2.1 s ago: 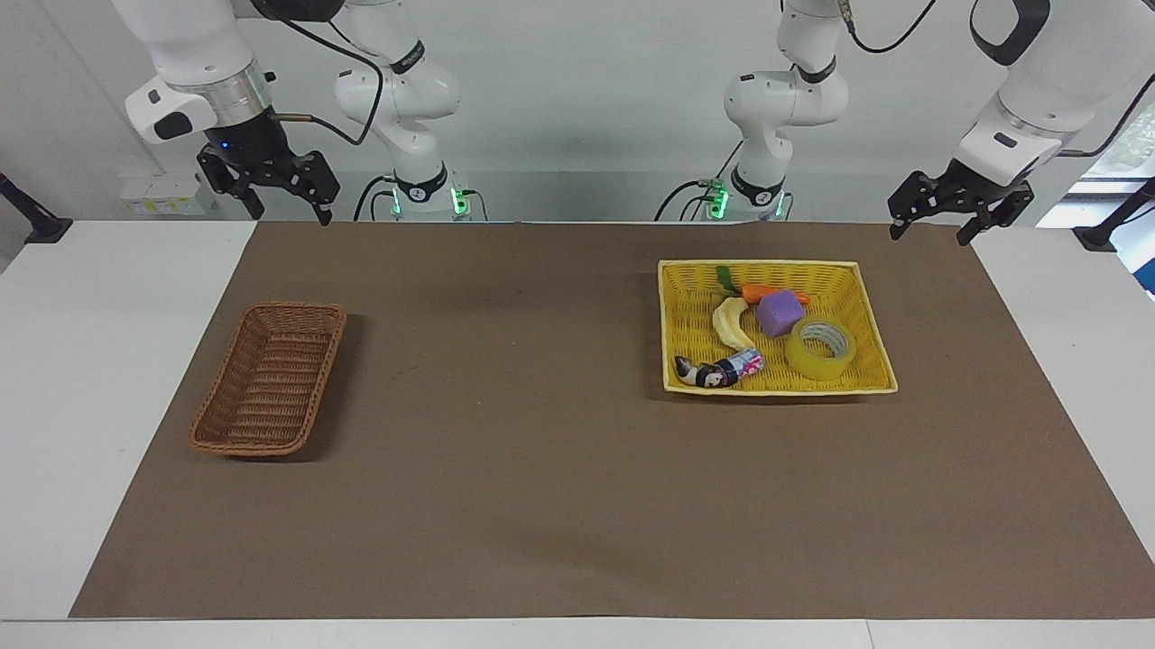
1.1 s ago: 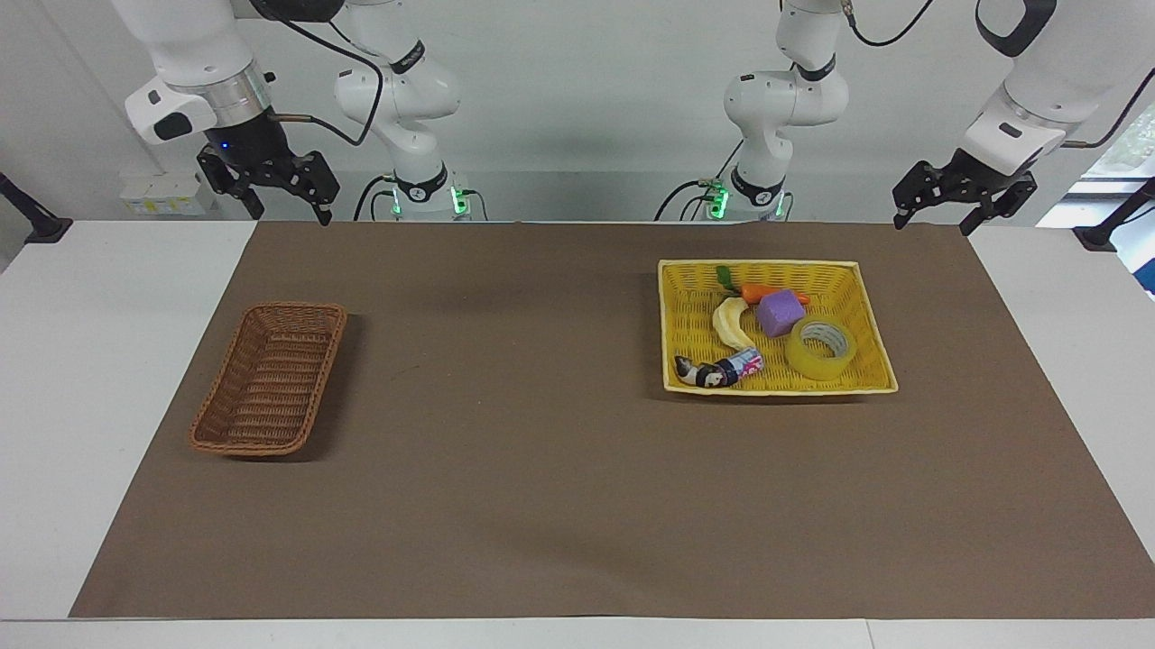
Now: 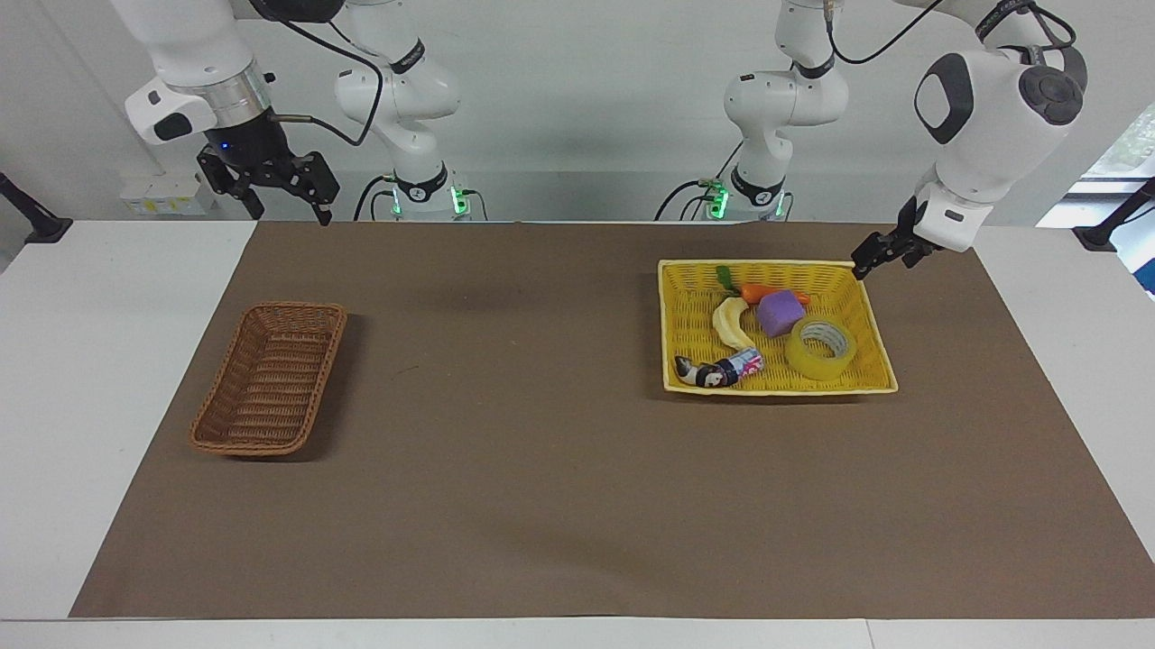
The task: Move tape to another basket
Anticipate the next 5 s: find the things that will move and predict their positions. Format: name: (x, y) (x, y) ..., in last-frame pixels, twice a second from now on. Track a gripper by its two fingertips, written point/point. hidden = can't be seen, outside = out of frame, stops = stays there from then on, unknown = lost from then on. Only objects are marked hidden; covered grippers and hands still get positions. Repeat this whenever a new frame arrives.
yellow tape roll: (819, 348) (819, 348) (819, 347) (816, 343) (817, 343) (860, 322) (873, 288) (853, 259) (778, 246) (685, 225) (652, 225)
robot's left gripper: (860, 276)/(907, 264) (843, 309)/(876, 285) (821, 331)/(846, 312) (826, 338)/(833, 333) (842, 335)/(851, 329) (886, 318)/(897, 315) (906, 284)/(919, 283) (865, 266)/(879, 268) (771, 251)/(783, 256) (696, 243)/(709, 250) (667, 243)/(679, 250)
robot's right gripper: (261, 215)/(324, 220) (261, 215)/(324, 220) (262, 215)/(325, 221) (261, 215)/(324, 221) (261, 215)/(324, 221) (264, 215)/(327, 221) (319, 249)/(384, 242) (479, 266)/(531, 243) (573, 262)/(622, 236) (626, 260)/(668, 233) (618, 263)/(659, 236)

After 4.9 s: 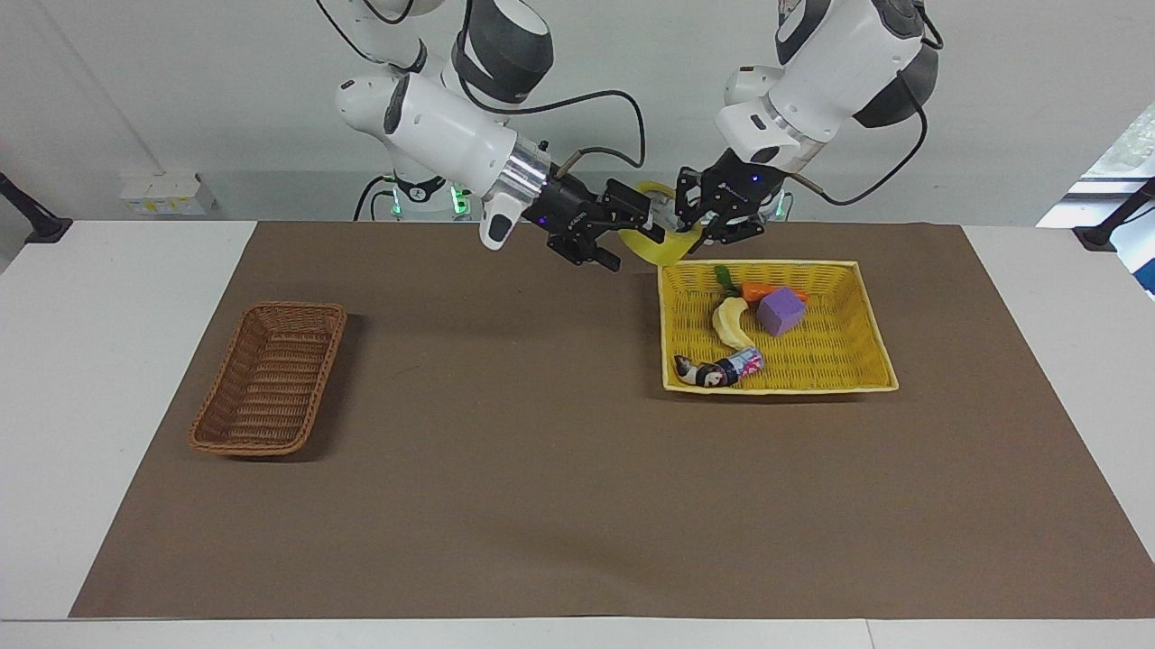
yellow tape roll: (657, 224) (639, 227) (630, 231) (611, 238) (552, 243) (450, 252) (351, 281) (291, 331) (286, 347) stops
robot's left gripper: (677, 242)/(689, 250) (655, 244)/(668, 252) (646, 236)/(682, 253) (695, 237)/(747, 252) (825, 270)/(877, 268) (891, 260)/(949, 261) (899, 236)/(962, 239) stops
robot's right gripper: (620, 264)/(661, 238) (629, 258)/(654, 241) (621, 262)/(646, 247) (614, 267)/(639, 252) (541, 275)/(562, 262) (403, 287)/(412, 281) (298, 330)/(306, 330) (271, 366)/(282, 362) (268, 376)/(278, 372) (277, 374)/(288, 370) (268, 373)/(285, 366)

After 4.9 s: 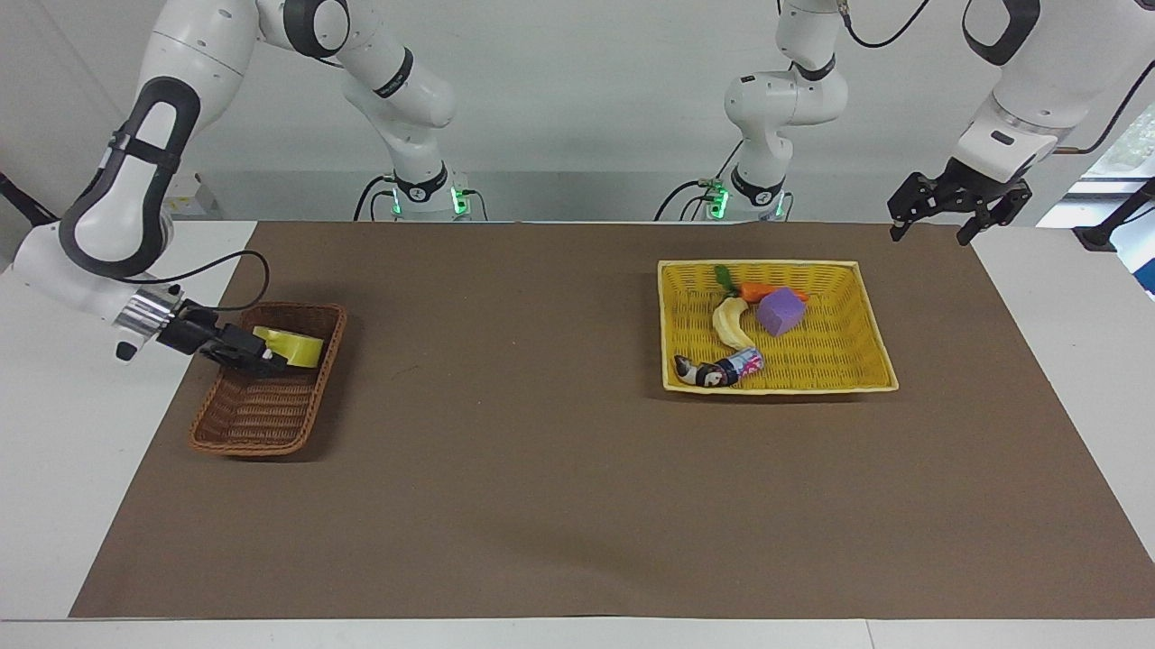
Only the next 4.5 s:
yellow tape roll: (287, 348) (277, 335) (271, 329) stops
robot's right gripper: (269, 373)/(286, 366) (250, 378)/(268, 369) (212, 392)/(252, 379) (243, 344)/(303, 342) (283, 279)/(344, 286) (256, 212)/(317, 220) (265, 210)/(326, 215) (246, 203)/(308, 211) stops

